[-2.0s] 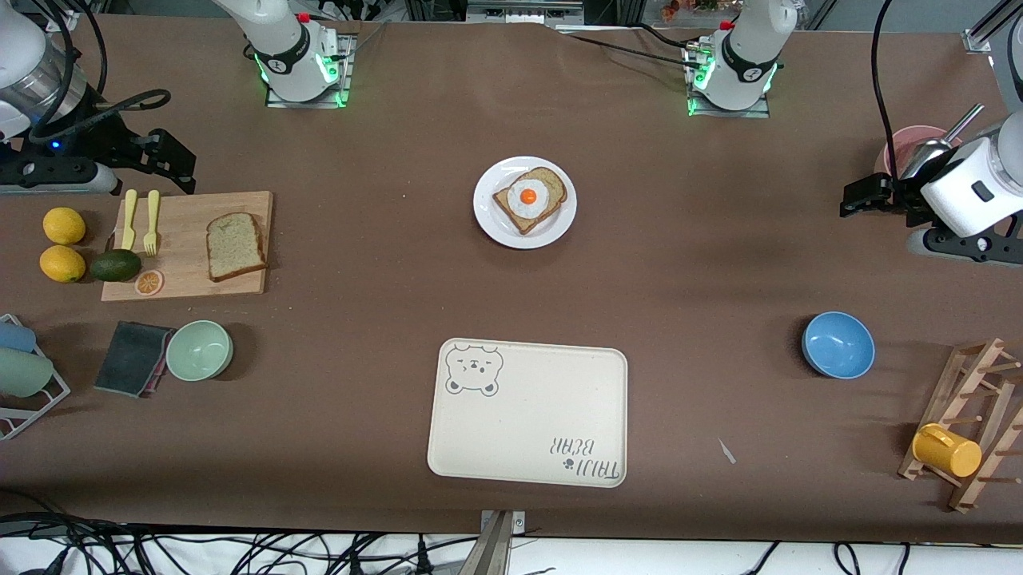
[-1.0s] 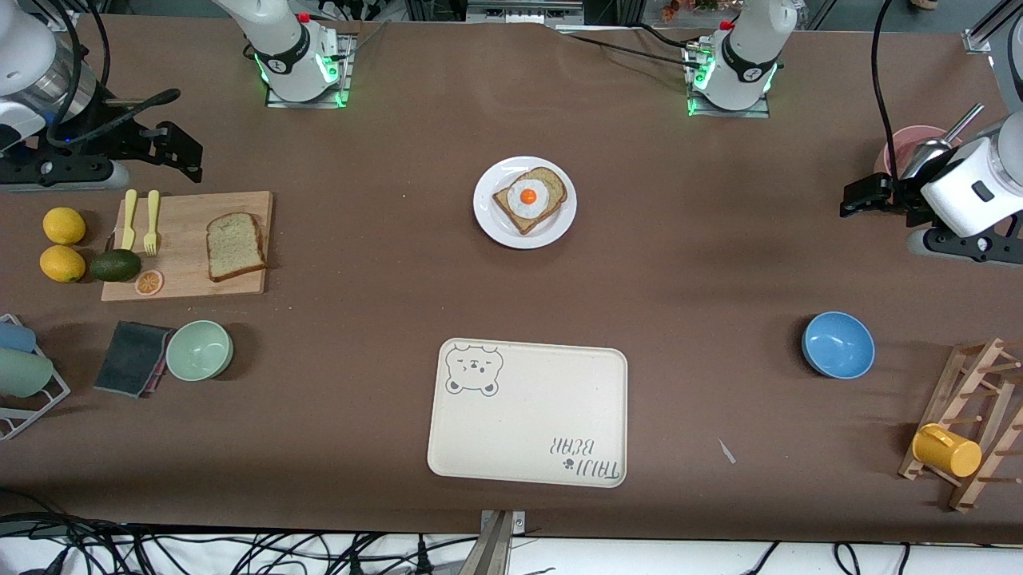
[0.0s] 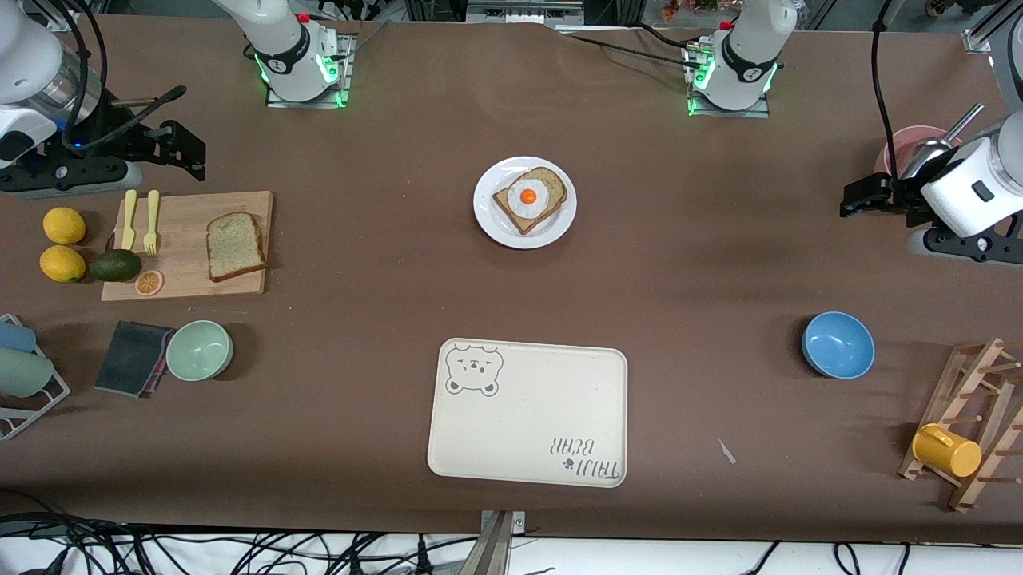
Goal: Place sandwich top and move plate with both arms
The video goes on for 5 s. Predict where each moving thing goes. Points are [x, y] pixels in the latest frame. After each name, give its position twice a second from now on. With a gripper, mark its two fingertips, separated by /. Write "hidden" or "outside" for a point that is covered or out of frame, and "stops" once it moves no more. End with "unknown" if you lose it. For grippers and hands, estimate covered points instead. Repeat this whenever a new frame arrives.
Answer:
robot's right gripper: [133, 182]/[199, 176] [133, 182]/[199, 176] [134, 182]/[199, 176] [145, 190]/[209, 183] [178, 225]/[234, 219] [188, 236]/[239, 232] [210, 245]/[257, 240] [213, 248]/[259, 242] [223, 253]/[267, 245] [236, 258]/[271, 250] [239, 257]/[263, 251]

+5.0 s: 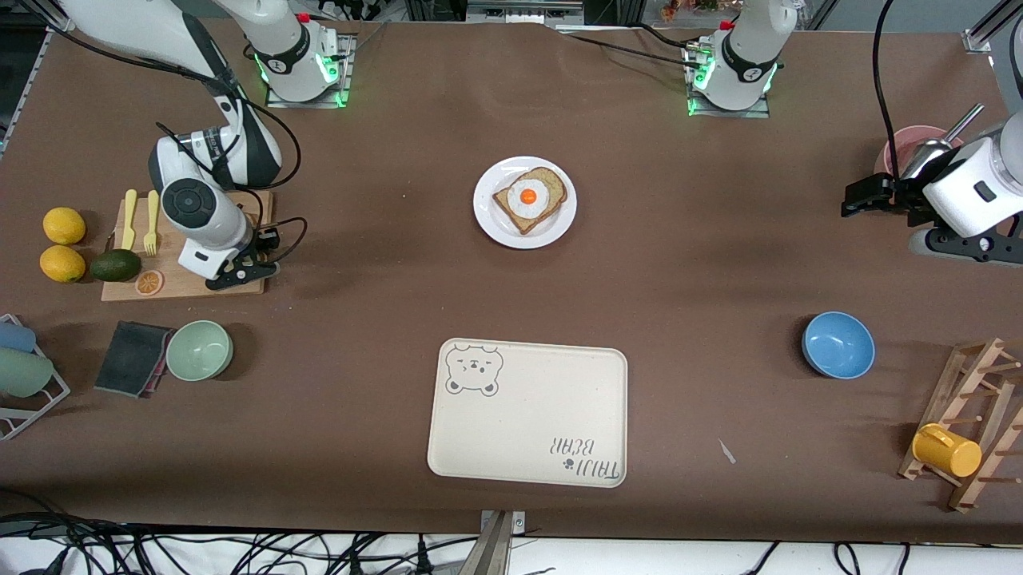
plain bread slice: [235, 246] [235, 246] [235, 246] [235, 250] [284, 242] [369, 223] [445, 204] [492, 182] [528, 166] [528, 171] [529, 177]
robot's right gripper: [239, 257]/[264, 251] [244, 255]/[256, 252] [248, 254]/[251, 253] [238, 247]/[240, 247] [262, 241]/[264, 241] [363, 231]/[365, 230] [463, 192]/[465, 192] [512, 164]/[514, 164] [527, 168]/[528, 168] [522, 180]/[524, 180] [509, 193]/[538, 196]

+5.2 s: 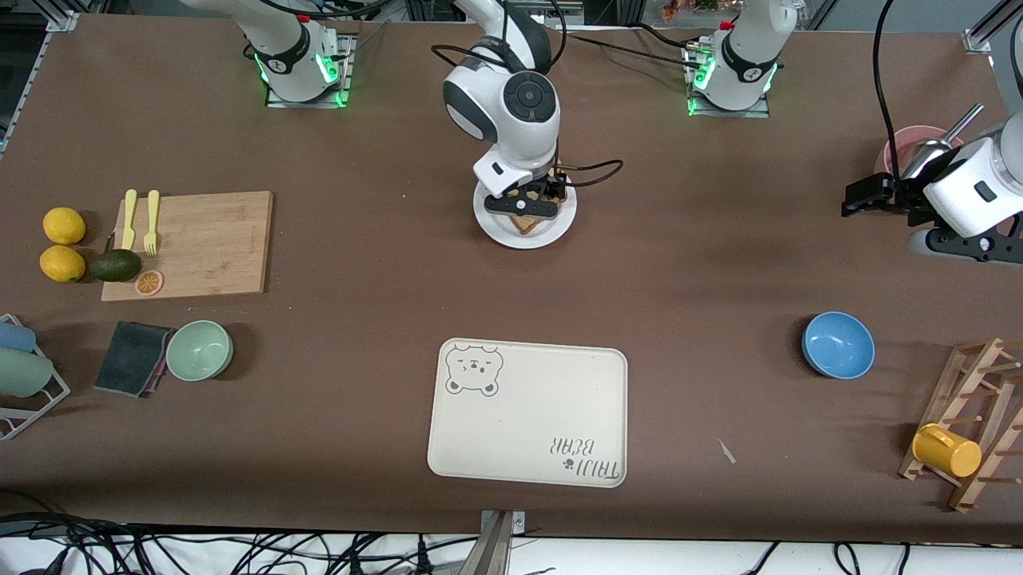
plain bread slice: [529, 179] [529, 179] [529, 179] [529, 179] [529, 179] [529, 179] [529, 179] [527, 180] [524, 181] [525, 204] [525, 243]
white round plate: [524, 203] [524, 203] [524, 203] [524, 203] [524, 203] [524, 203] [524, 203] [524, 203] [523, 204] [526, 228] [526, 270]
bread slice with fried egg: [529, 200] [529, 200] [529, 200] [529, 200] [529, 200] [529, 200] [529, 200] [528, 200] [528, 200] [531, 224] [533, 265]
robot's left gripper: [846, 210]/[906, 219] [839, 207]/[899, 216] [766, 201]/[812, 215] [643, 212]/[680, 231] [588, 217]/[619, 235] [568, 212]/[590, 229] [558, 210]/[572, 221] [551, 212]/[558, 219] [554, 215]/[555, 216] [569, 229]/[570, 230] [565, 272]/[566, 273]
robot's right gripper: [503, 195]/[545, 200] [419, 210]/[470, 215] [308, 219]/[364, 220] [264, 216]/[323, 211] [261, 210]/[320, 204] [200, 218]/[261, 207] [107, 213]/[170, 205] [107, 212]/[170, 204] [109, 212]/[171, 204] [107, 211]/[170, 203] [101, 206]/[164, 198]

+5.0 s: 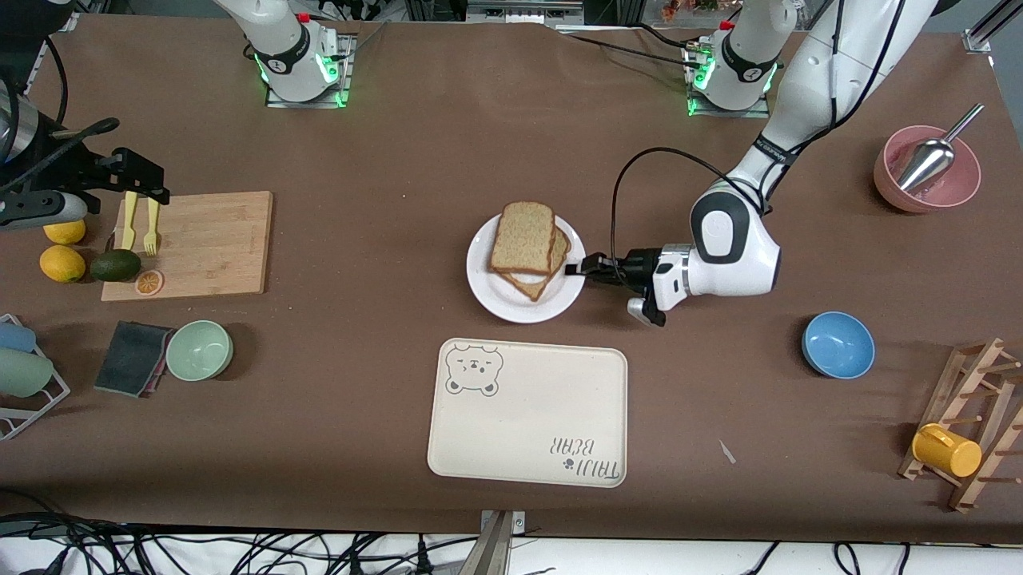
plain bread slice: [524, 240] [531, 301] [535, 359] [536, 381] stops
white round plate: [526, 267] [534, 330] [542, 385] [544, 406] stops
bread slice with fried egg: [532, 262] [539, 324] [544, 378] [544, 397] stops
robot's left gripper: [565, 269]/[566, 270] [579, 330]/[580, 331] [580, 381]/[581, 381] [582, 397]/[583, 397] [574, 393]/[580, 393] [585, 398]/[607, 402] [636, 390]/[667, 404] [723, 346]/[763, 369] [780, 281]/[834, 302] [827, 245]/[888, 264] [849, 198]/[913, 208]
robot's right gripper: [102, 207]/[165, 199] [93, 205]/[156, 198] [80, 204]/[142, 198] [93, 209]/[154, 201] [101, 210]/[160, 202] [99, 210]/[158, 202] stops

